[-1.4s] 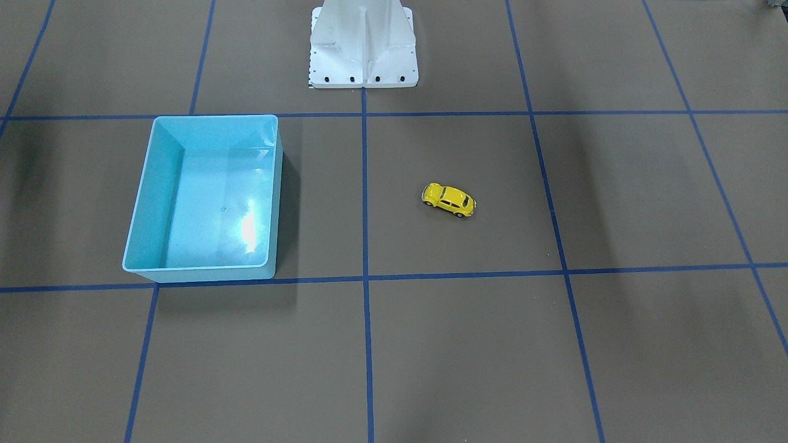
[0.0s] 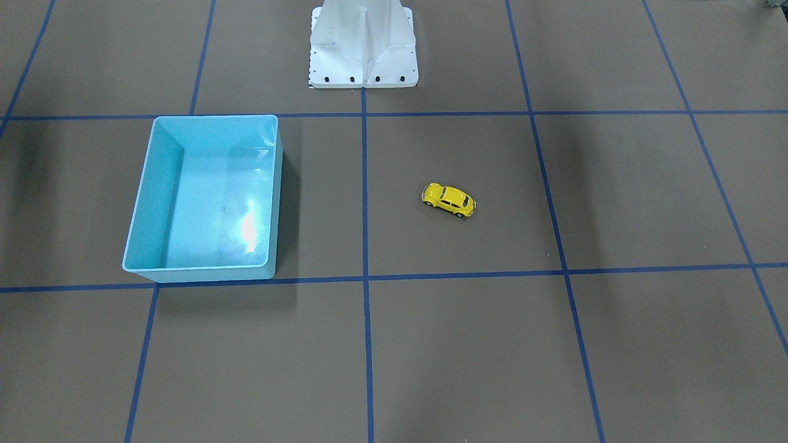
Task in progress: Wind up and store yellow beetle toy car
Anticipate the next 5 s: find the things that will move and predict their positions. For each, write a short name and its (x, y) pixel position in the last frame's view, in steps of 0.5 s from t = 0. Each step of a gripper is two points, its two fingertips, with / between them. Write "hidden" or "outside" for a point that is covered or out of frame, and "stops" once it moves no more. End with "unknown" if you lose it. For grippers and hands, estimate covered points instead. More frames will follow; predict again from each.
robot's left gripper: outside outside/(776, 188) (753, 230)/(701, 210) (645, 226)/(598, 196) (523, 185)/(493, 150) (478, 169)/(459, 132) (450, 186)/(451, 149) (431, 187)/(438, 154) (435, 204)/(443, 173) (428, 213)/(436, 183) (432, 214)/(439, 188)

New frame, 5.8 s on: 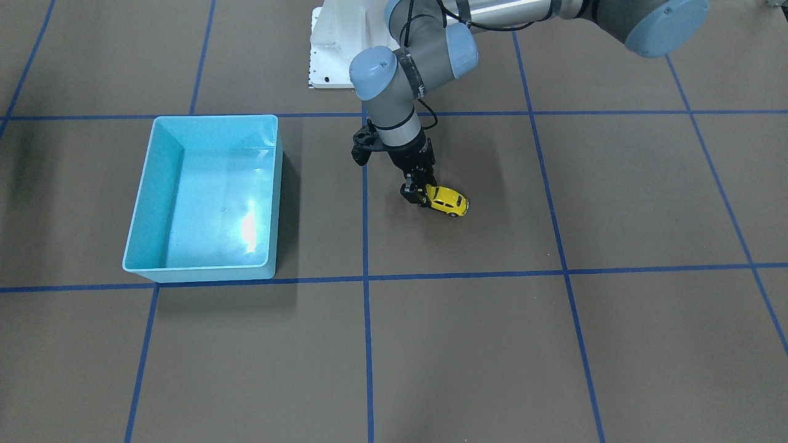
yellow beetle toy car: (443, 201) (483, 212) (514, 221) (526, 223) (538, 224) (541, 225) (539, 226) (540, 228) (548, 226) (561, 225) (571, 224)
robot's left gripper: (426, 208)/(431, 191) (457, 222)/(458, 203) (512, 232)/(508, 212) (533, 235)/(530, 214) (537, 234)/(532, 213) (533, 236)/(529, 216) (531, 237)/(527, 217) (533, 239)/(529, 218) (540, 238)/(536, 218) (552, 237)/(547, 217) (562, 235)/(558, 215)

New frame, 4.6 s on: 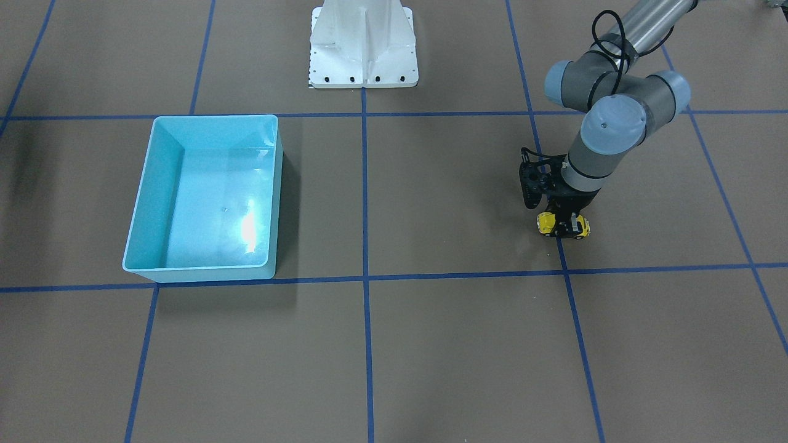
yellow beetle toy car: (563, 225) (572, 224) (582, 223) (586, 222) (591, 220) (597, 217) (605, 214) (611, 212) (612, 210) (600, 210) (544, 204)
robot's left gripper: (554, 236)/(549, 217) (564, 235)/(559, 215) (571, 234)/(566, 215) (577, 233)/(572, 213) (582, 230)/(577, 210) (588, 228)/(583, 209) (595, 226)/(590, 207) (601, 223)/(597, 204) (603, 223)/(598, 204) (606, 227)/(600, 197) (610, 230)/(602, 195)

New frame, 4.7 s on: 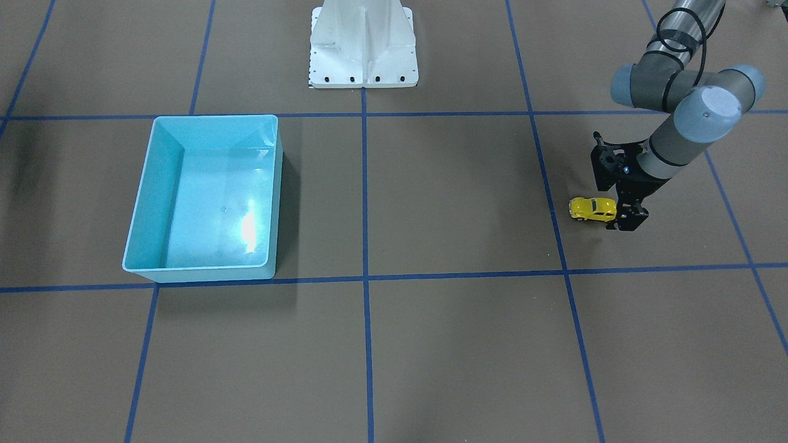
yellow beetle toy car: (595, 209) (505, 200) (415, 191) (325, 183) stops
robot's left gripper: (608, 229)/(600, 194) (621, 233)/(611, 198) (683, 241)/(649, 208) (753, 227)/(703, 210) outside outside outside outside outside stops
robot's right gripper: outside outside outside outside (65, 215)/outside (229, 159)/(177, 188) (298, 125)/(273, 162) (318, 144)/(308, 179) (317, 150)/(310, 184) (319, 160)/(314, 193) (320, 166)/(315, 199)

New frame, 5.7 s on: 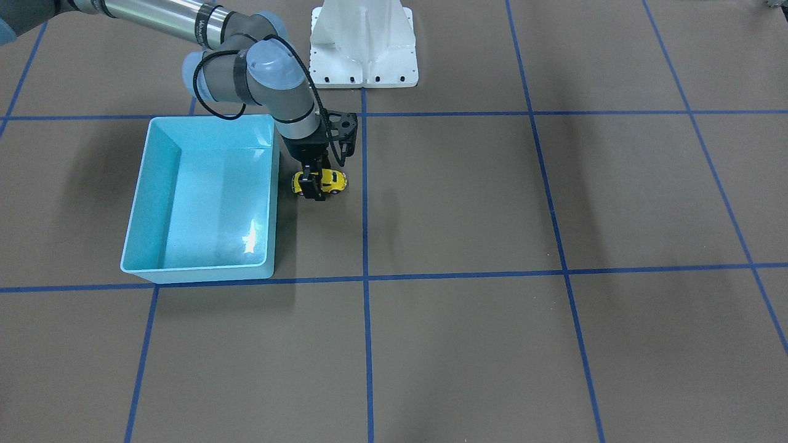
yellow beetle toy car: (320, 182) (342, 171) (314, 167) (234, 160) (206, 178) (210, 193) (213, 194) (217, 195) stops
robot's right gripper: (328, 175)/(325, 198) (347, 168)/(345, 186) (331, 160)/(327, 182) (226, 150)/(221, 173) (215, 179)/(213, 200) (220, 190)/(218, 211) (223, 190)/(221, 211) (225, 185)/(223, 211) (222, 168)/(217, 207) (155, 185)/(110, 225) outside

